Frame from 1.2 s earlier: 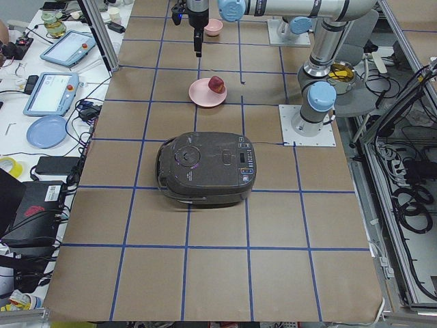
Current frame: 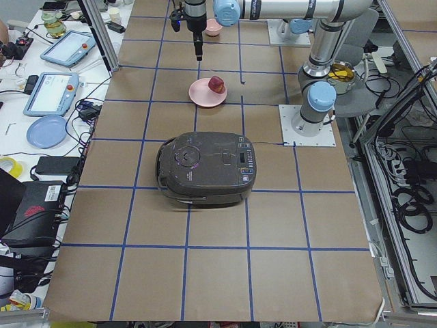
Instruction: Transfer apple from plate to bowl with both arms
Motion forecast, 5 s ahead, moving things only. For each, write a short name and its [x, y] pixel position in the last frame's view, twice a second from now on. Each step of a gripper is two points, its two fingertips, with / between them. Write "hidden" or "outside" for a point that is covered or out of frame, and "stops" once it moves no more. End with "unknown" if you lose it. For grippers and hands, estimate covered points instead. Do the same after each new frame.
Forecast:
red apple: [216, 85] [216, 85] [216, 85] [216, 85] [216, 85] [216, 85] [216, 85] [211, 79] [206, 70] [201, 60] [201, 54]
small pink bowl: [212, 27] hidden hidden hidden [212, 27] [212, 27] [212, 27] hidden hidden [209, 48] [209, 48]
left gripper: [199, 61]/[199, 56] [208, 69]/[208, 64] [216, 77]/[216, 72] [219, 83]/[219, 77] [219, 88]/[219, 81] [218, 88]/[218, 81] [218, 89]/[218, 82] [213, 83]/[213, 76] [206, 74]/[206, 68] [200, 64]/[200, 58] [199, 59]/[199, 53]
right gripper: outside outside outside outside outside outside [212, 25]/[211, 22] [208, 30]/[208, 27] [206, 36]/[206, 34] [208, 44]/[208, 41] outside

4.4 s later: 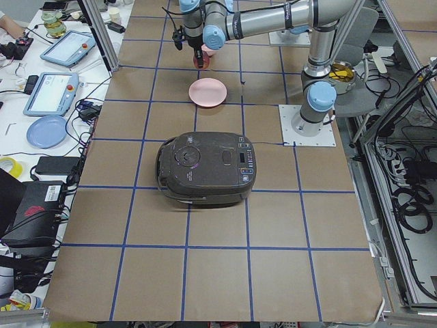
red apple: [201, 61] [201, 55] [201, 49] [203, 43] [207, 38] [208, 40] [208, 43] [208, 46] stops
left gripper: [200, 66]/[200, 59] [199, 60]/[199, 54] [198, 54]/[199, 48] [200, 48]/[200, 42] [206, 42]/[206, 37] [207, 44]/[207, 38] [208, 46]/[208, 41] stops

